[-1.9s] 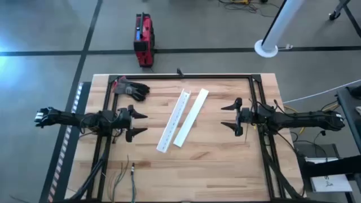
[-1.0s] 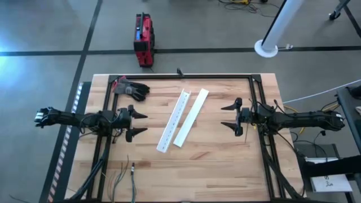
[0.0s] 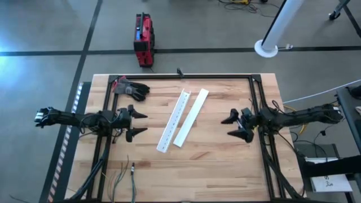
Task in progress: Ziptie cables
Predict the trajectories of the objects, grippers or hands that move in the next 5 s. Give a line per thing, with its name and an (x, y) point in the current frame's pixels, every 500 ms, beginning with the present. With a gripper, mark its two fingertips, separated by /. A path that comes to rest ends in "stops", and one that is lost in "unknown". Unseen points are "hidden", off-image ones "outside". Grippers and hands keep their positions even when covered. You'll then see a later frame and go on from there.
multicolored cable bundle: (123, 183) (123, 183) (123, 183) (123, 183) (123, 183) (123, 183) (123, 183) (123, 183) (123, 183) (123, 182) (139, 175)
left gripper: (148, 117)/(148, 129) (141, 109)/(140, 121) (140, 110)/(138, 122) (154, 138)/(153, 144) (140, 164)/(134, 169) (138, 171)/(130, 175) (137, 171)/(129, 175) (135, 171)/(130, 174) (134, 172)/(132, 173) (135, 171)/(134, 173) (166, 164)/(165, 165)
right gripper: (221, 122)/(227, 133) (221, 125)/(226, 136) (220, 130)/(224, 141) (218, 127)/(219, 139) (215, 126)/(217, 139) (209, 129)/(209, 144) (208, 128)/(208, 143) (208, 127)/(207, 143) (208, 127)/(207, 143) (208, 128)/(207, 143) (198, 138)/(198, 152)

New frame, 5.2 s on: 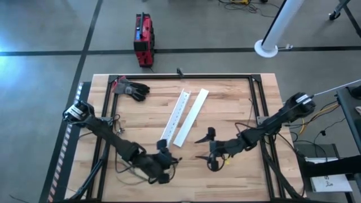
multicolored cable bundle: (146, 173) (155, 170) (160, 168) (163, 168) (165, 169) (167, 169) stops
black zip tie: (248, 121) (248, 121) (248, 121) (248, 121) (248, 121) (248, 121) (248, 121) (244, 122) (238, 123) (230, 123) (228, 123)
left gripper: (178, 161)/(178, 162) (188, 154)/(188, 156) (193, 151)/(193, 153) (197, 153)/(197, 155) (200, 158)/(200, 159) (203, 162)/(203, 164) stops
right gripper: (194, 143)/(195, 156) (199, 143)/(200, 155) (221, 141)/(217, 148) (228, 136)/(222, 144) (235, 131)/(229, 138) (243, 126)/(236, 132) (247, 121)/(242, 126) (246, 119)/(242, 123) (240, 119)/(237, 122) (232, 121)/(229, 124) (233, 117)/(230, 120)

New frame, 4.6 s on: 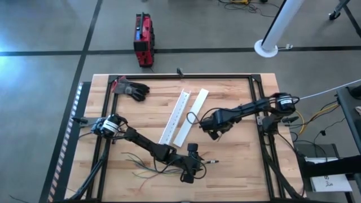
black zip tie: (228, 123) (228, 123) (229, 123) (229, 123) (229, 123) (229, 123) (230, 123) (233, 124) (235, 124) (232, 127) (226, 132)
right gripper: (230, 122)/(227, 125) (233, 116)/(231, 119) (237, 111)/(234, 113) (240, 105)/(237, 108) (240, 106)/(237, 108) (240, 106)/(237, 108) (240, 107)/(237, 108) (239, 107)/(236, 108) (236, 107)/(235, 107) (229, 107)/(228, 108) (215, 121)/(214, 123)

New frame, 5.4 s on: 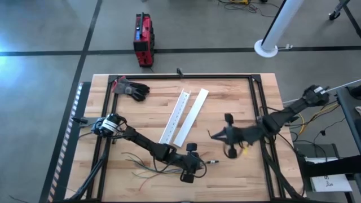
multicolored cable bundle: (170, 169) (170, 169) (170, 169) (173, 166) (184, 157) (195, 153) (196, 156) stops
black zip tie: (209, 134) (218, 146) (225, 157) (226, 159) (228, 167) (224, 172) (219, 173) (215, 166) (215, 163) (216, 160) (217, 157)
left gripper: (203, 164)/(202, 165) (205, 163)/(205, 164) (207, 161)/(207, 163) (212, 155)/(212, 157) (225, 140)/(225, 142) (236, 139)/(236, 141) (235, 146)/(235, 148) (234, 151)/(234, 152) (233, 151)/(232, 155) (226, 159)/(223, 164) (215, 166)/(211, 172)
right gripper: (210, 136)/(210, 138) (216, 150)/(216, 152) (220, 162)/(220, 164) (223, 167)/(223, 169) (232, 179)/(232, 181) (226, 186)/(226, 187) (217, 191)/(217, 193) (211, 182)/(211, 184) (211, 179)/(211, 181) (211, 177)/(211, 178) (212, 174)/(212, 176)

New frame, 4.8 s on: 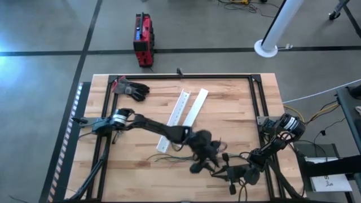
black zip tie: (216, 158) (217, 156) (218, 155) (219, 154) (219, 154) (219, 154) (219, 155) (218, 160) (215, 161) (211, 161) (206, 160)
left gripper: (219, 166)/(215, 172) (208, 164)/(206, 171) (209, 167)/(208, 174) (214, 168)/(213, 174) (214, 167)/(214, 172) (214, 168)/(214, 171) (214, 170)/(213, 172) (210, 178)/(209, 179) (207, 178)/(206, 180) (203, 178)/(202, 180) (201, 178)/(201, 179)
right gripper: (211, 175)/(211, 176) (213, 173)/(213, 174) (213, 171)/(213, 172) (213, 169)/(213, 171) (213, 168)/(213, 171) (214, 168)/(212, 171) (215, 169)/(215, 175) (227, 153)/(225, 158) (225, 149)/(222, 157) (216, 152)/(213, 160) (209, 153)/(206, 160)

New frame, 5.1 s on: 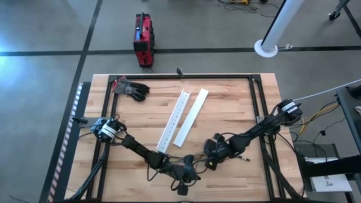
black zip tie: (205, 160) (204, 158) (204, 156) (203, 157) (202, 157) (201, 158) (200, 156) (200, 157) (200, 156) (198, 156) (196, 154)
right gripper: (208, 153)/(205, 160) (208, 153)/(208, 159) (207, 152)/(210, 158) (204, 156)/(203, 161) (201, 156)/(200, 161) (200, 155)/(199, 160) (200, 152)/(200, 157) (202, 144)/(203, 150) (205, 141)/(210, 136) (202, 145)/(205, 141) (199, 147)/(203, 142)

